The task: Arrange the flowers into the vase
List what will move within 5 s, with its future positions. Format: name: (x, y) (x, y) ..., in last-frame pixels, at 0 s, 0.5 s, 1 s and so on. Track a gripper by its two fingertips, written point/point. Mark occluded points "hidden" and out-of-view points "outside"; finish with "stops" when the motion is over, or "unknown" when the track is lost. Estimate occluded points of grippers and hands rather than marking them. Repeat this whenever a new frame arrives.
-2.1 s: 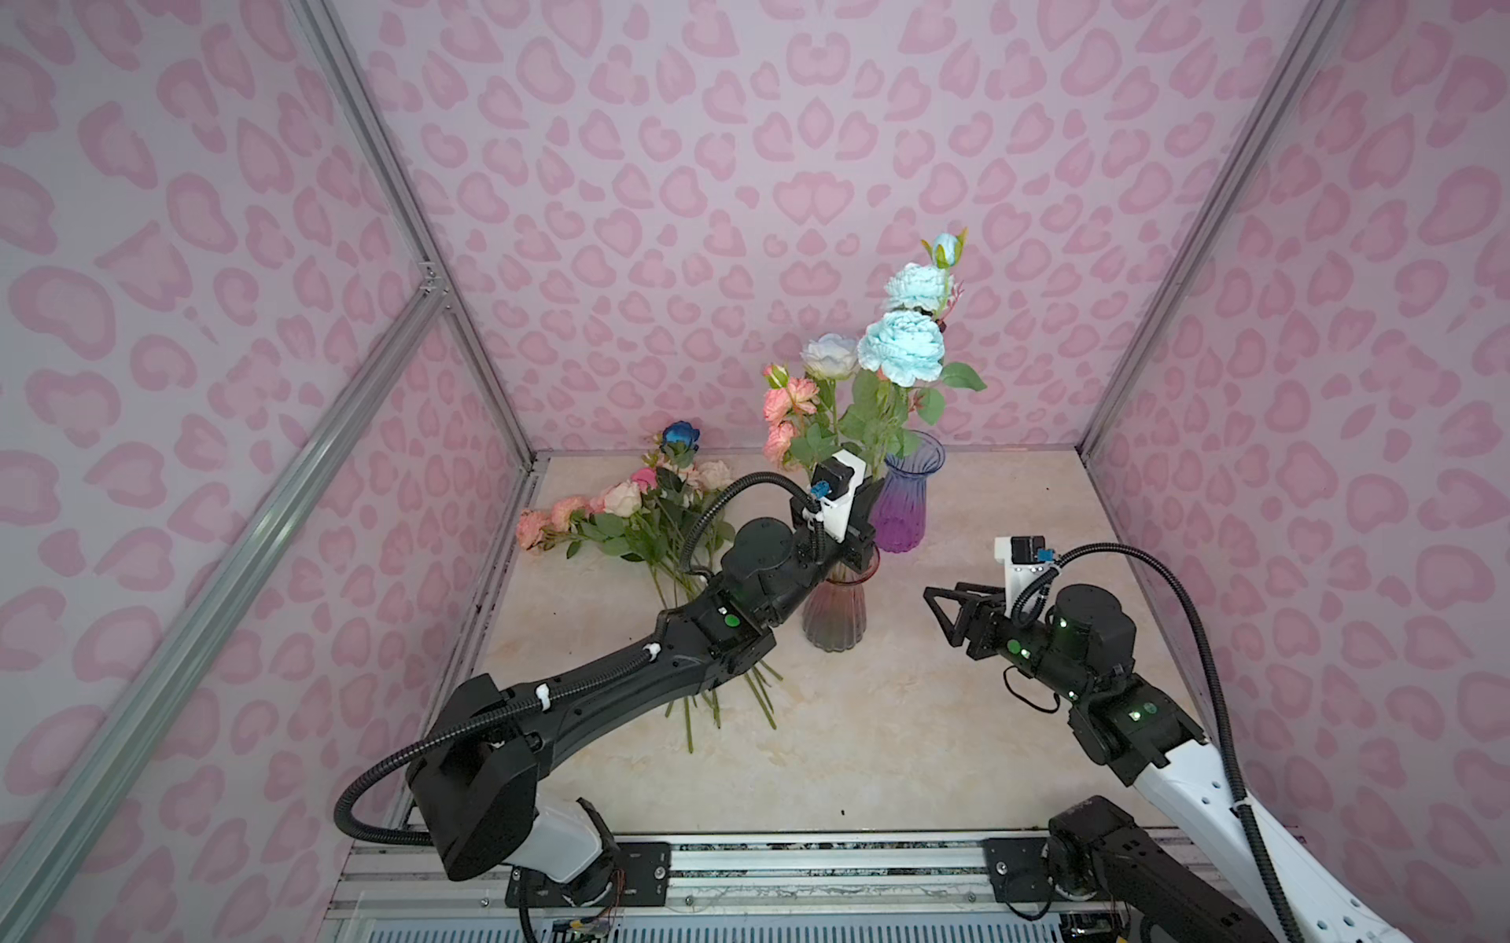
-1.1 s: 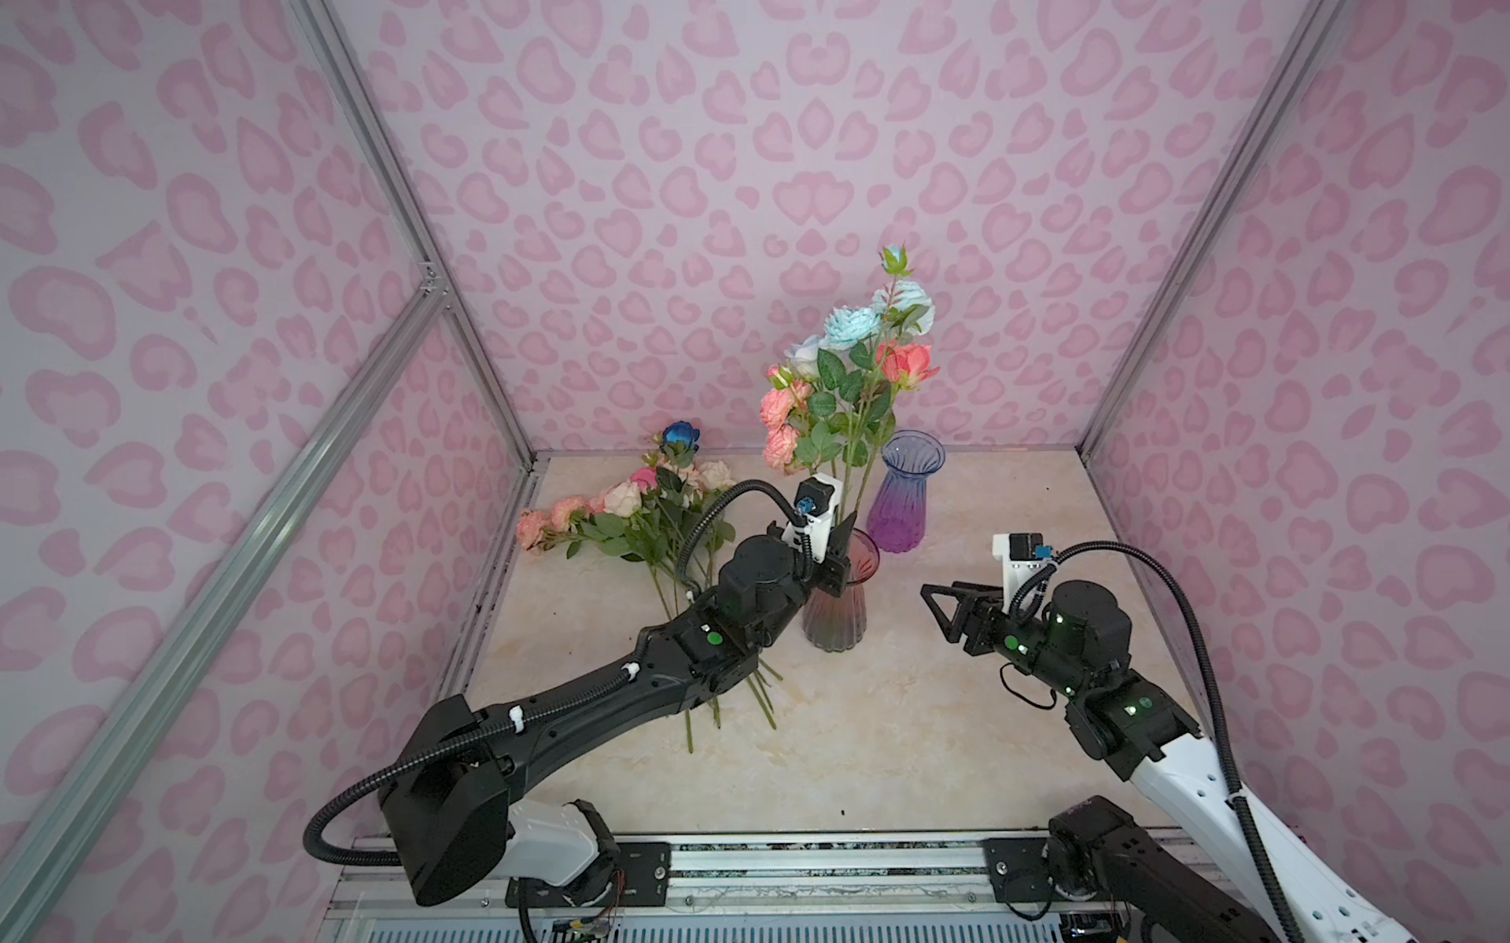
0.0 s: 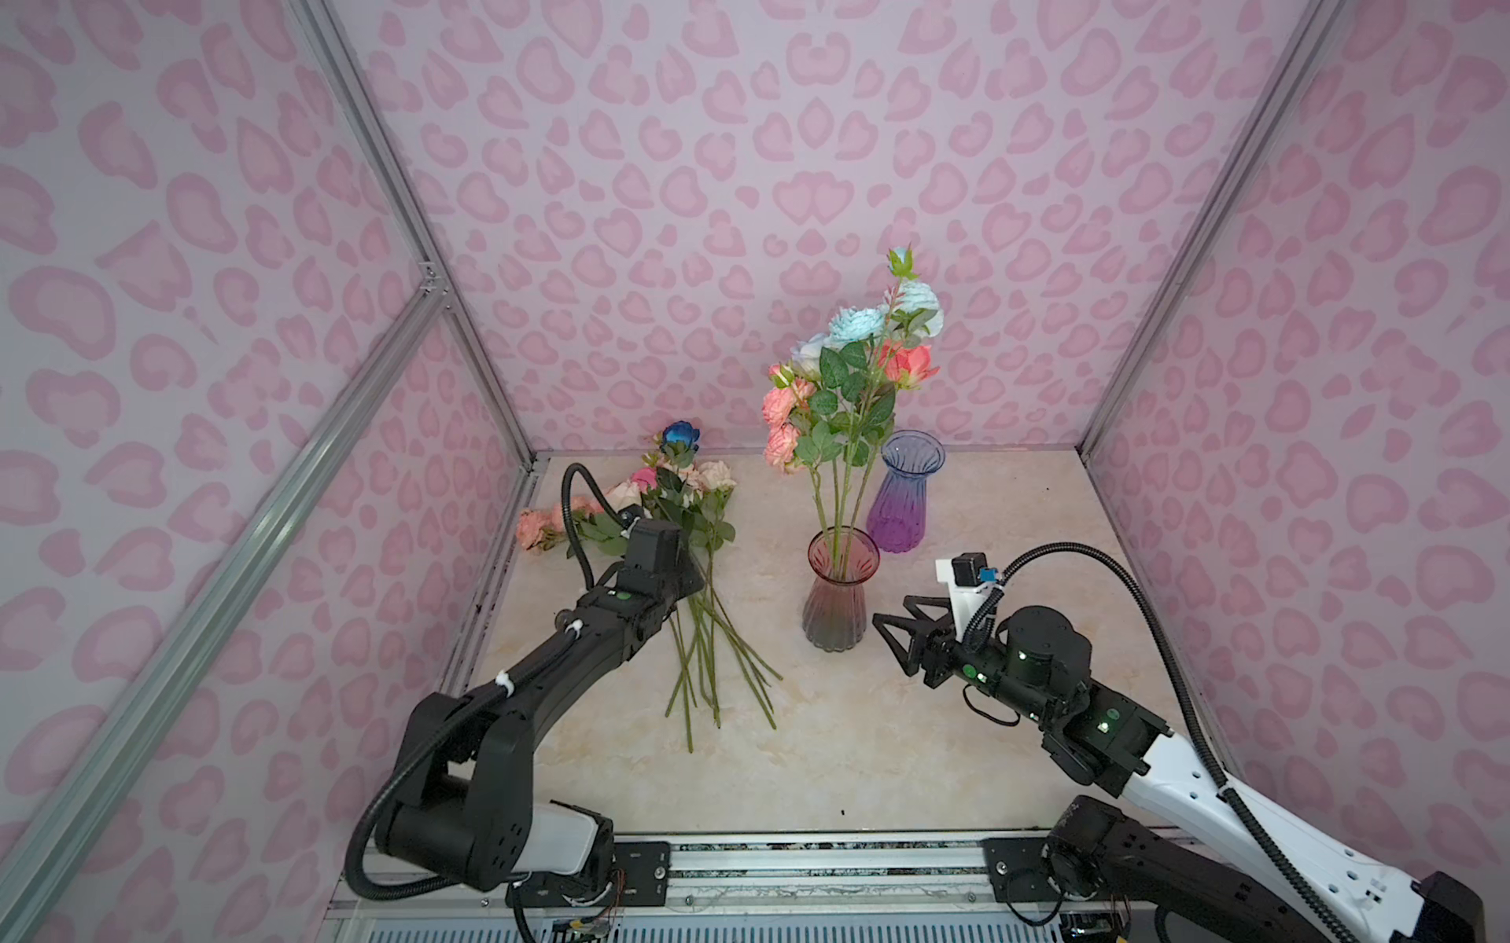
bright pink rose: (701, 589) (701, 589) (701, 589) (701, 583) (701, 553) (678, 504) (646, 453) (689, 420) (790, 377) (833, 455) (846, 483)
robot's left gripper: (673, 567)/(682, 563) (702, 561)/(713, 555) (691, 563)/(703, 557) (699, 564)/(703, 562) (709, 540)/(711, 539) (696, 501)/(699, 500) (671, 477)/(674, 477) (723, 440)/(726, 442) (813, 404)/(816, 406) (841, 472)/(844, 474) (855, 503)/(862, 507)
robot's right gripper: (874, 618)/(904, 602) (887, 618)/(918, 604) (883, 620)/(915, 606) (878, 615)/(909, 601) (875, 608)/(908, 595) (875, 605)/(905, 592) (865, 605)/(892, 590) (868, 603)/(896, 584) (898, 598)/(931, 584) (900, 609)/(932, 596) (887, 598)/(917, 585)

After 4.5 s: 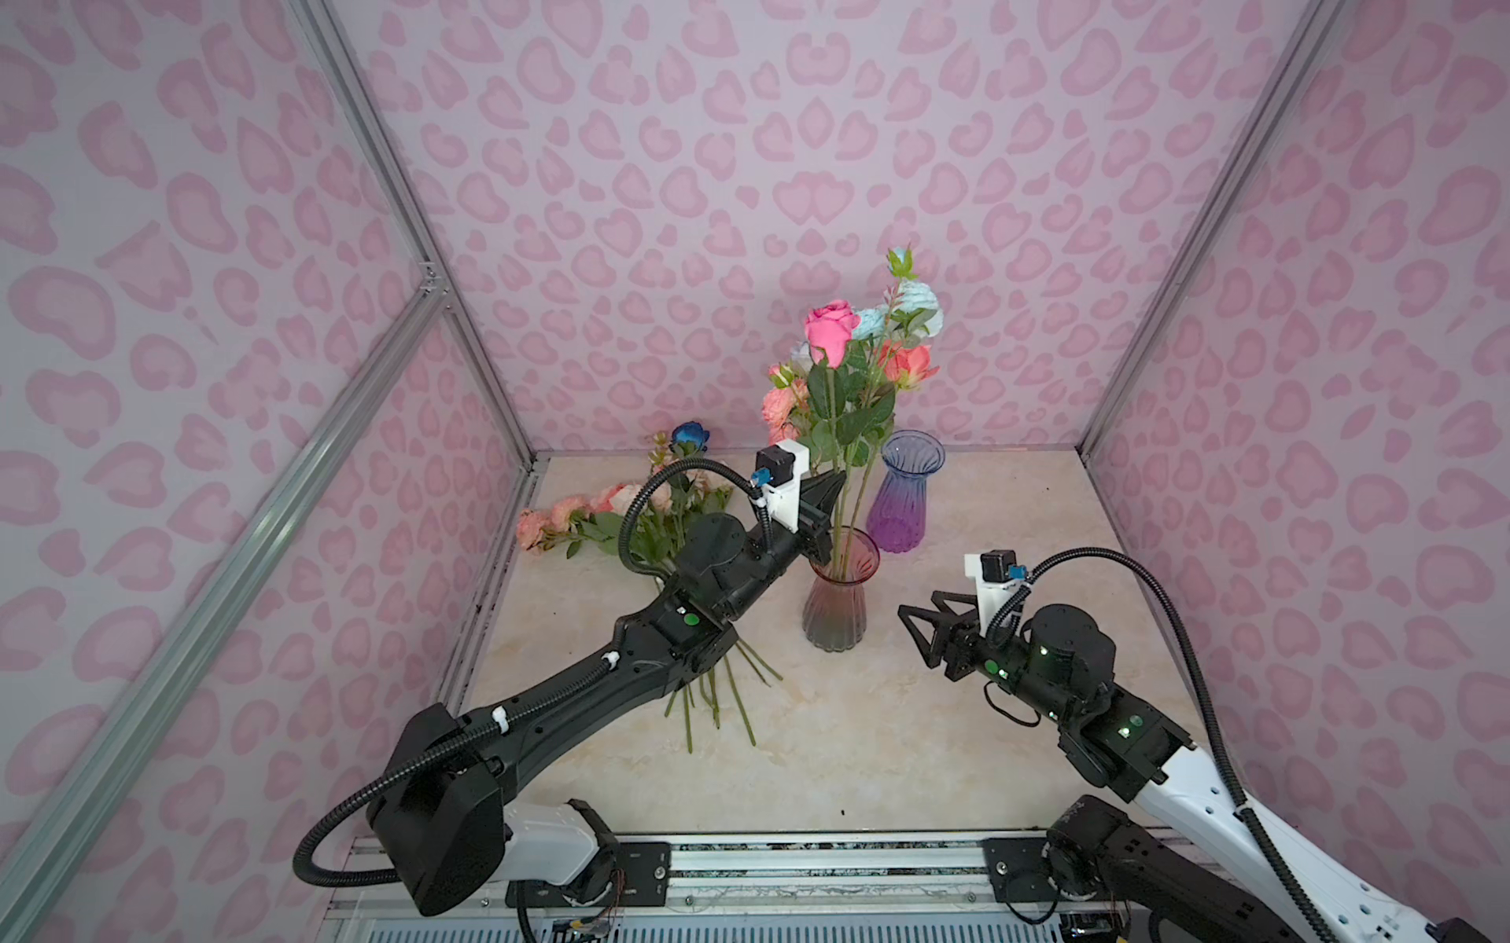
bright pink rose: (833, 455) (846, 483) (859, 497) (873, 489) stops
cream rose: (689, 606) (689, 606) (689, 606) (689, 606) (689, 606) (689, 606) (696, 606) (694, 582) (689, 552) (687, 473) (721, 392)
robot's left gripper: (841, 472)/(844, 474) (855, 503)/(862, 507) (826, 509)/(862, 528) (750, 527)/(796, 545) (652, 573)/(681, 564) (679, 568)/(697, 560) (683, 571)/(691, 567) (685, 558)/(687, 557) (683, 527)/(685, 526) (679, 450)/(681, 450) (733, 381)/(735, 381)
robot's right gripper: (900, 609)/(932, 596) (887, 598)/(917, 585) (899, 600)/(930, 587) (901, 601)/(933, 588) (884, 603)/(914, 591) (888, 605)/(918, 593) (894, 605)/(925, 594) (898, 601)/(929, 591) (896, 603)/(925, 593) (890, 599)/(917, 588) (866, 623)/(890, 606)

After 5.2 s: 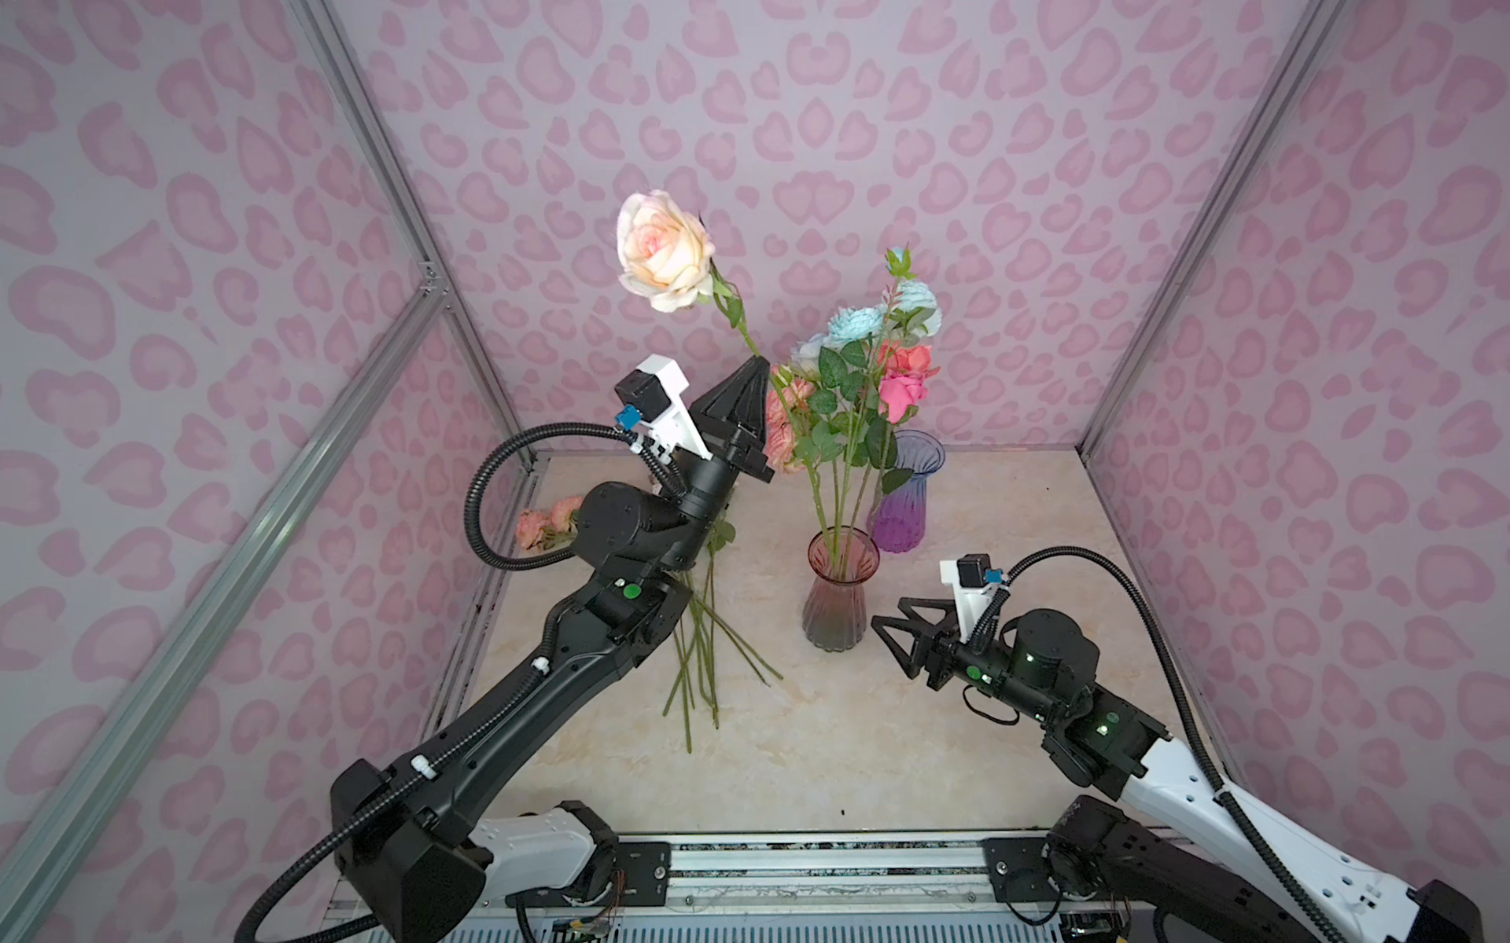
cream rose: (743, 368) (800, 429) (797, 498) (770, 489) stops
dark blue rose: (701, 561) (701, 561) (701, 561) (701, 561) (701, 561) (701, 561) (698, 561) (694, 544) (677, 500) (635, 453) (729, 367)
robot's left gripper: (762, 360)/(765, 361) (813, 407)/(815, 407) (807, 460)/(832, 468) (745, 515)/(775, 523) (630, 584)/(664, 572) (661, 550)/(681, 543) (676, 546)/(688, 544) (693, 536)/(695, 535) (666, 516)/(668, 515) (647, 498)/(649, 498) (756, 419)/(759, 420)
robot's right gripper: (874, 619)/(900, 603) (887, 622)/(915, 608) (886, 622)/(914, 608) (878, 612)/(906, 599) (878, 626)/(905, 613) (879, 624)/(908, 612) (886, 622)/(916, 611) (884, 616)/(914, 606) (890, 607)/(918, 596) (894, 604)/(923, 594) (896, 595)/(926, 583)

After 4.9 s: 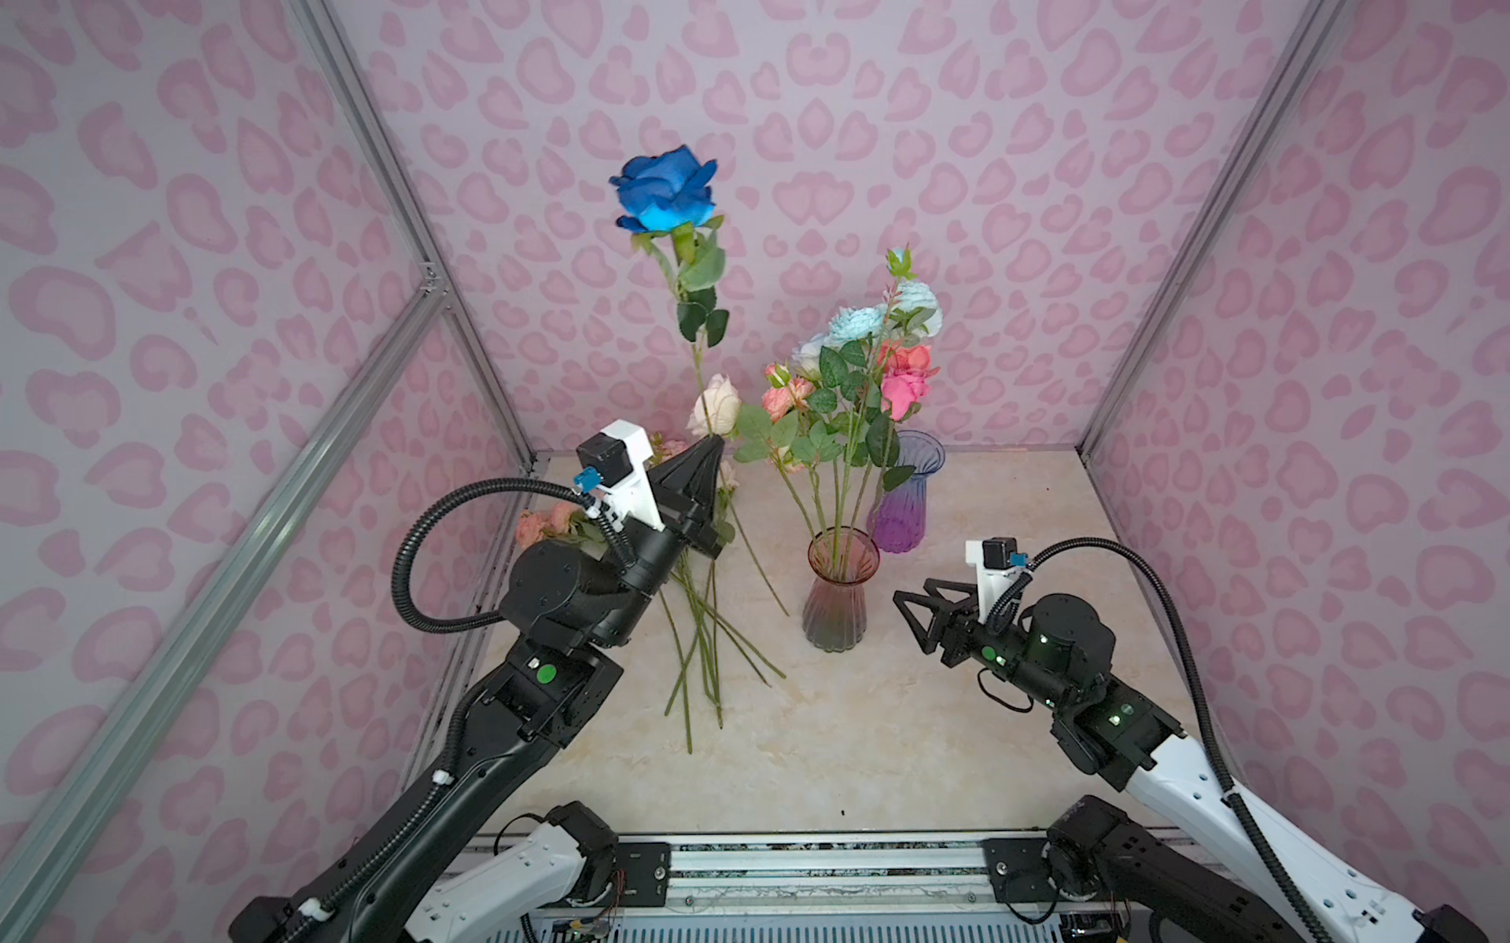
dark blue rose: (698, 368) (854, 362) (897, 428) (874, 482) (858, 524) (817, 561) (798, 568) stops
robot's left gripper: (720, 436)/(723, 438) (854, 408)/(857, 410) (865, 483)/(868, 484) (852, 513)/(858, 517) (837, 515)/(860, 529) (792, 527)/(829, 546) (747, 540)/(813, 574) (708, 567)/(765, 595) (625, 591)/(647, 584) (634, 596)/(652, 583) (656, 584)/(664, 580)

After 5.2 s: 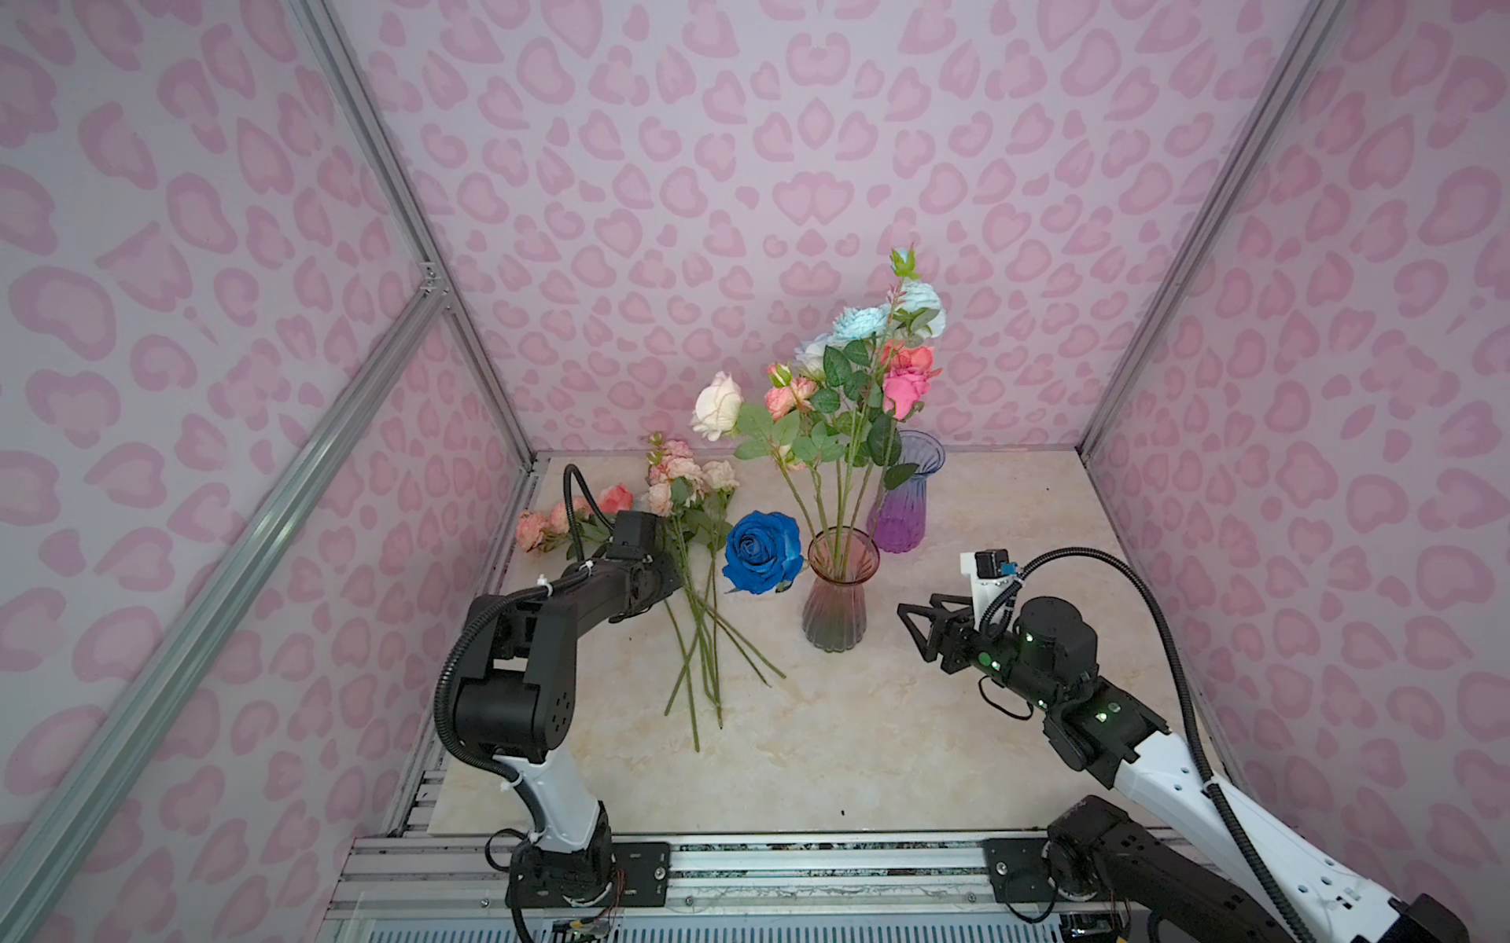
coral rose: (654, 606) (648, 600) (635, 568) (622, 409) (609, 250) (688, 206) (782, 243) (811, 284) (821, 309) (831, 320) (847, 352)
robot's left gripper: (658, 584)/(663, 582) (657, 586)/(659, 585) (644, 545)/(647, 544) (619, 441)/(623, 440) (664, 288)/(669, 288) (764, 242)/(769, 244) (814, 271)/(818, 273) (842, 324)/(846, 326) (842, 341)/(846, 344) (816, 336)/(855, 365) (713, 310)/(774, 353)
robot's right gripper: (900, 607)/(931, 598) (904, 605)/(935, 597) (905, 600)/(936, 591) (905, 590)/(936, 581) (906, 588)/(937, 579) (923, 556)/(952, 544) (878, 430)/(914, 395) (808, 414)/(832, 384) (817, 395)/(820, 390) (827, 387)/(830, 384) (849, 421)/(852, 418)

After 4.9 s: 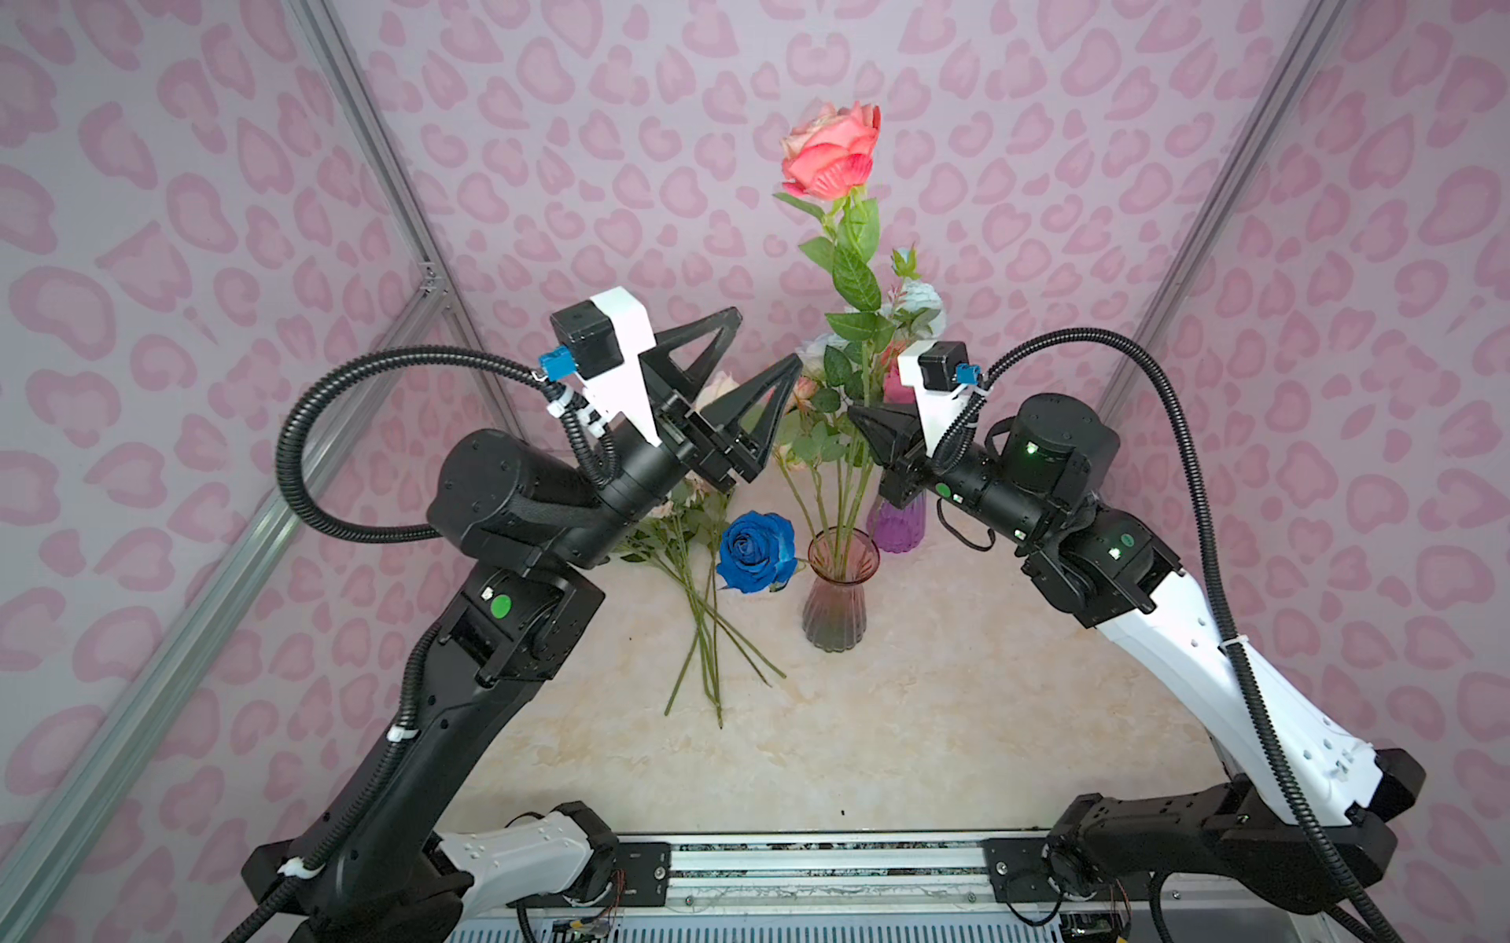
coral rose: (849, 344) (835, 403) (860, 457) (885, 493) (904, 503) (919, 513) (929, 521) (939, 528) stops
robot's left gripper: (737, 313)/(795, 358) (670, 442)/(726, 468) (650, 501)/(704, 517) (653, 523)/(705, 536) (647, 534)/(699, 541) (618, 536)/(670, 527) (622, 538)/(673, 529) (638, 536)/(688, 528) (642, 538)/(692, 530) (639, 549)/(689, 540) (628, 567)/(677, 556)
robot's right gripper: (850, 411)/(853, 409) (847, 458)/(850, 456) (858, 490)/(862, 488) (850, 515)/(868, 506) (857, 517)/(887, 503) (866, 529)/(912, 507) (870, 545)/(929, 515) (889, 569)/(947, 543) (900, 588)/(957, 562) (907, 604)/(963, 581) (911, 628)/(956, 613)

